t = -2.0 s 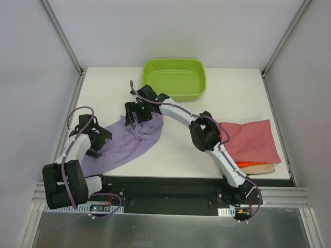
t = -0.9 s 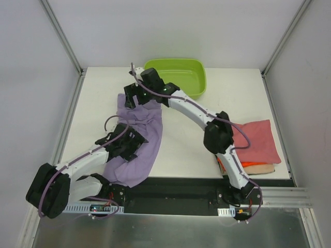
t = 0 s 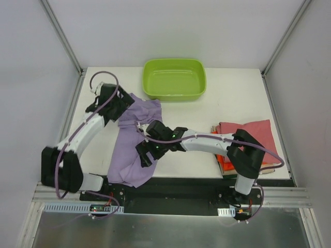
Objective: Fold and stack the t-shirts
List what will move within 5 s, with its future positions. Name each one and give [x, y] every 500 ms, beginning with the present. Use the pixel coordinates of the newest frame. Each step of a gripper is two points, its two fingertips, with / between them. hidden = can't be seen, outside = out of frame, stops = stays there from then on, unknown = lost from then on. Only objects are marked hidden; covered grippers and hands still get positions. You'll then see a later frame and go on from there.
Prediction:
purple t-shirt: [137, 141] [137, 141] [146, 135] [150, 131] [149, 131] stops
green plastic tub: [174, 79] [174, 79] [174, 79] [174, 79] [174, 79] [174, 79] [174, 79] [174, 79] [173, 80] [168, 79] [167, 79]
robot's left gripper: [122, 114]/[134, 101] [127, 101]/[139, 92] [112, 97]/[121, 86] [109, 93]/[118, 81] [105, 100]/[115, 88] [101, 100]/[112, 89] [99, 103]/[110, 91] [118, 81]/[131, 73] [133, 91]/[146, 83] [132, 86]/[142, 76] [133, 81]/[141, 70]
robot's right gripper: [143, 165]/[154, 156] [136, 167]/[147, 158] [153, 150]/[165, 146] [169, 146]/[181, 140] [166, 156]/[177, 145] [155, 177]/[163, 164] [143, 189]/[149, 176] [165, 160]/[176, 150] [169, 158]/[180, 151] [171, 161]/[182, 154] [170, 164]/[180, 156]

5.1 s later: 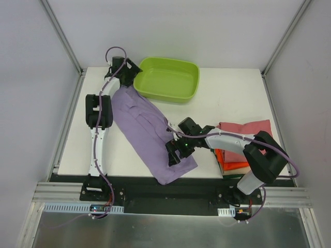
purple t-shirt: [146, 131] [146, 131] [146, 131] [143, 131] [140, 130] stops
robot's left gripper: [134, 81]/[142, 70] [128, 74]/[140, 65] [121, 108]/[133, 99] [110, 116]/[120, 104] [107, 116]/[119, 104] [129, 144]/[144, 135] [129, 145]/[143, 135] [128, 145]/[143, 136] [129, 145]/[143, 136] [127, 144]/[141, 135] [124, 137]/[136, 126]
robot's right gripper: [169, 165]/[180, 157] [170, 160]/[182, 151] [167, 167]/[178, 157] [175, 160]/[187, 152] [175, 164]/[185, 155] [180, 163]/[186, 157] [187, 157]/[187, 157] [193, 153]/[193, 153] [188, 154]/[197, 149] [180, 147]/[195, 140] [173, 148]/[187, 141]

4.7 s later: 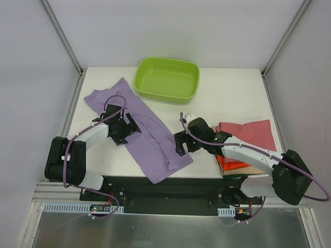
purple t-shirt: [139, 130] [137, 129] [138, 130] [138, 129] [139, 129] [139, 129] [139, 129] [140, 129] [145, 134] [140, 130] [136, 128]
robot's left gripper: [126, 142]/[139, 132] [126, 138]/[139, 127] [135, 163]/[151, 158] [137, 172]/[153, 170] [154, 167]/[171, 172] [162, 171]/[174, 178] [164, 170]/[172, 174] [172, 175]/[173, 175] [186, 178]/[186, 178] [163, 158]/[164, 158] [139, 143]/[140, 143]
robot's right gripper: [176, 150]/[190, 144] [174, 144]/[188, 139] [176, 160]/[188, 156] [182, 160]/[183, 160] [190, 149]/[191, 149] [190, 150]/[191, 150] [190, 151]/[190, 151] [193, 150]/[194, 150] [204, 155]/[204, 155] [185, 135]/[185, 135] [161, 116]/[161, 116]

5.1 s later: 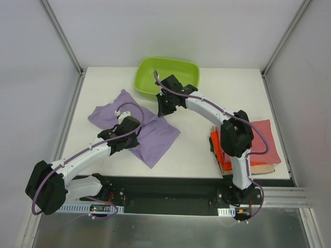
robot's left gripper: [135, 142]/[135, 142] [128, 140]/[131, 140] [121, 136]/[139, 131] [133, 146]/[149, 142] [119, 145]/[136, 138] [142, 131]/[158, 127] [152, 130]/[168, 128] [127, 110]/[143, 106] [142, 131]/[160, 133] [150, 158]/[162, 162] [150, 164]/[158, 168]
robot's right gripper: [160, 116]/[160, 116] [155, 114]/[155, 114] [152, 119]/[166, 116] [156, 135]/[169, 132] [160, 139]/[173, 136] [182, 130]/[197, 126] [202, 137]/[219, 135] [205, 137]/[222, 134] [199, 136]/[216, 136] [184, 135]/[198, 137] [177, 133]/[191, 137]

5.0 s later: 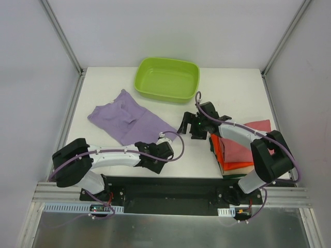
purple t-shirt: [135, 128] [135, 128] [135, 128] [136, 129] [138, 135] [162, 148] [168, 149] [168, 149] [162, 148] [157, 147] [157, 148]
robot's left gripper: [150, 164]/[158, 168] [149, 159]/[155, 163] [152, 160]/[153, 161] [154, 162]/[154, 163] [163, 168]/[164, 168] [195, 168]/[196, 169] [197, 165]/[197, 166] [163, 159]/[163, 159] [144, 158]/[145, 158] [134, 158]/[135, 158] [119, 159]/[138, 153]
robot's right gripper: [177, 133]/[191, 137] [175, 135]/[189, 138] [174, 136]/[184, 138] [174, 135]/[179, 137] [183, 137]/[183, 137] [208, 132]/[208, 132] [213, 124]/[213, 124] [183, 117]/[183, 117] [164, 116]/[164, 116] [151, 121]/[152, 120] [143, 120]/[158, 117]

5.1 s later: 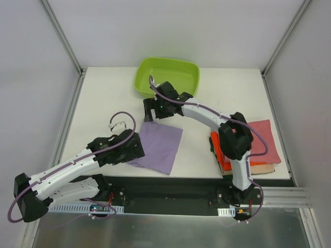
purple t-shirt: [157, 148] [157, 148] [157, 149] [156, 151] [156, 151] [156, 151] [168, 149] [201, 142] [219, 135] [226, 132] [232, 129]
robot's left gripper: [124, 158]/[143, 153] [141, 161]/[158, 158] [132, 145]/[148, 140] [128, 136]/[144, 133] [120, 155]/[136, 148] [121, 154]/[137, 146] [121, 153]/[135, 146] [116, 155]/[131, 146] [114, 156]/[128, 146] [111, 156]/[125, 145] [111, 156]/[124, 145]
robot's right gripper: [146, 120]/[160, 117] [157, 134]/[171, 134] [162, 149]/[175, 151] [166, 138]/[182, 136] [165, 147]/[179, 142] [167, 147]/[172, 145] [176, 147]/[176, 147] [212, 137]/[213, 137] [229, 127]/[229, 127] [236, 123]/[236, 123] [243, 119]/[243, 118]

